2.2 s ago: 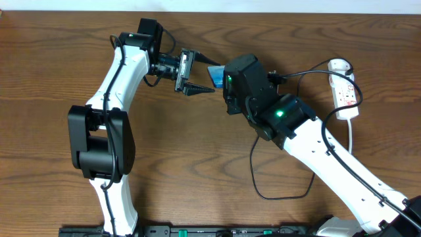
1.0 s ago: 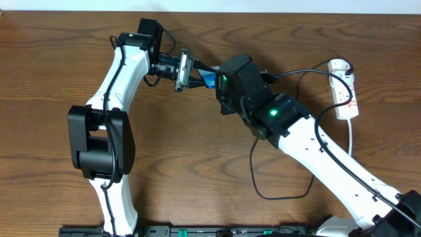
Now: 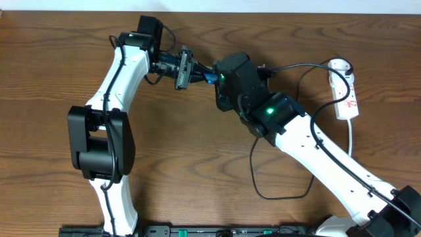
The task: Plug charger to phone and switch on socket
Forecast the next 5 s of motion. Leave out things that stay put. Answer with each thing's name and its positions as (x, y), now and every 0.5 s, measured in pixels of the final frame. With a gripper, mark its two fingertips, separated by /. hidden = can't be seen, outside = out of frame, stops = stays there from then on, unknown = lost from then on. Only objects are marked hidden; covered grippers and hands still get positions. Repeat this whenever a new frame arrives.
blue-screen Galaxy smartphone: (222, 78) (210, 77) (202, 81) (198, 86) (198, 86) (199, 86) (199, 86) (199, 86) (199, 86) (209, 71) (219, 54)
black charging cable: (294, 136) (294, 136) (294, 136) (294, 136) (294, 136) (294, 136) (294, 136) (294, 136) (294, 136) (294, 136) (287, 128)
robot's left gripper: (217, 76)/(217, 74) (210, 76)/(211, 75) (199, 79)/(200, 79) (196, 85)/(197, 84) (197, 85)/(198, 84) (197, 85)/(198, 84) (197, 85)/(198, 84) (197, 85)/(198, 84) (198, 85)/(198, 84) (208, 73)/(208, 73) (221, 54)/(221, 53)
robot's right gripper: (217, 62)/(219, 85) (254, 66)/(280, 89) (263, 108)/(294, 123) (251, 118)/(280, 127) (251, 126)/(269, 132) (257, 127)/(269, 132) (256, 127)/(266, 131) (258, 127)/(265, 130) (258, 128)/(262, 130) (259, 128)/(259, 128) (244, 107)/(244, 107)

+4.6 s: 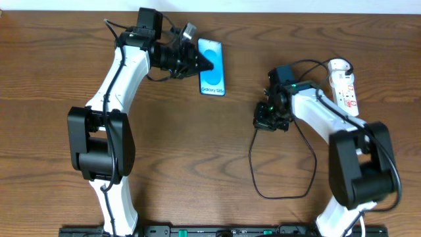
blue-screen Galaxy smartphone: (211, 67) (218, 50) (215, 34) (216, 29) (216, 30) (222, 32) (219, 30) stops
black charging cable: (293, 136) (285, 126) (277, 118) (273, 114) (270, 112) stops
robot's left gripper: (213, 67)/(213, 66) (220, 49)/(220, 49) (218, 37)/(218, 37) (220, 31)/(220, 30) (220, 31)/(221, 31) (226, 34)/(227, 34) (221, 30)/(222, 30) stops
robot's right gripper: (257, 126)/(257, 126) (241, 105)/(241, 105) (230, 95)/(230, 95) (226, 95)/(226, 95) (225, 90)/(225, 90) stops

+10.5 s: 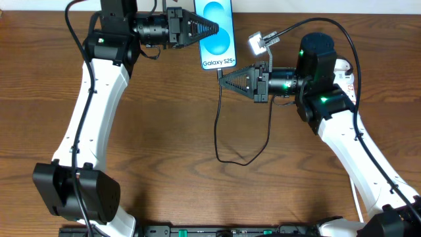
blue-screen Galaxy smartphone: (215, 27) (215, 27) (214, 26) (214, 26) (218, 28) (219, 29) (219, 30) (218, 31) (219, 33) (218, 35) (218, 52)
robot's left gripper: (220, 30)/(220, 30) (219, 30)/(220, 30) (219, 30)/(219, 29) (219, 29)/(219, 29) (223, 31)/(223, 31) (223, 31)/(223, 31) (223, 30)/(223, 30) (222, 33)/(223, 33) (222, 35)/(222, 35) (223, 35)/(223, 35) (218, 53)/(218, 52)
robot's right gripper: (222, 80)/(222, 80) (221, 78)/(221, 78) (221, 76)/(221, 76) (222, 74)/(222, 73) (222, 74)/(224, 72) (221, 80)/(223, 79) (222, 80)/(222, 80) (225, 80)/(225, 80) (225, 81)/(225, 81) (225, 80)/(230, 77) (237, 75)/(242, 74)

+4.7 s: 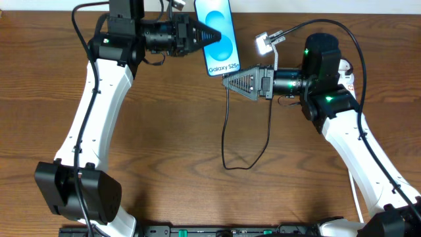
blue-screen Galaxy smartphone: (217, 35) (219, 64) (221, 80) (218, 79) (213, 79) (213, 79) (217, 78) (220, 86) (223, 95) (226, 104) (226, 106)
black charging cable: (271, 113) (269, 122) (266, 127) (265, 127) (265, 127) (267, 128) (274, 128) (277, 131) (279, 134) (281, 138) (281, 138)
robot's left gripper: (221, 38)/(221, 38) (217, 62)/(218, 61) (228, 88)/(228, 88) (217, 80)/(218, 80) (215, 80)/(216, 80) (215, 80)/(216, 80) (219, 79)/(220, 79) (224, 84)/(225, 84) (225, 100)/(226, 100) (227, 105)/(228, 105) (228, 107)/(229, 107)
robot's right gripper: (225, 82)/(230, 78) (244, 74)/(253, 79) (267, 96)/(292, 110) (258, 108)/(284, 119) (255, 129)/(280, 139) (273, 137)/(301, 147) (287, 139)/(316, 153) (283, 124)/(312, 137) (280, 123)/(309, 135) stops

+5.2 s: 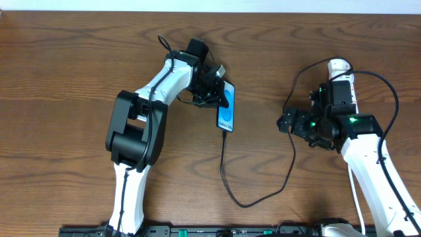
robot's left gripper: (227, 107)/(228, 107) (227, 110)/(228, 109) (223, 111)/(228, 110) (218, 111)/(228, 109) (215, 111)/(232, 108) (197, 107)/(220, 104) (161, 77)/(192, 76) stops
robot's right gripper: (279, 122)/(307, 134) (279, 122)/(307, 134) (279, 122)/(307, 134) (279, 122)/(307, 134) (279, 122)/(307, 134) (279, 122)/(307, 134) (287, 119)/(317, 133) (324, 84)/(352, 103) (358, 85)/(380, 111) (361, 86)/(380, 111) (355, 84)/(371, 110)

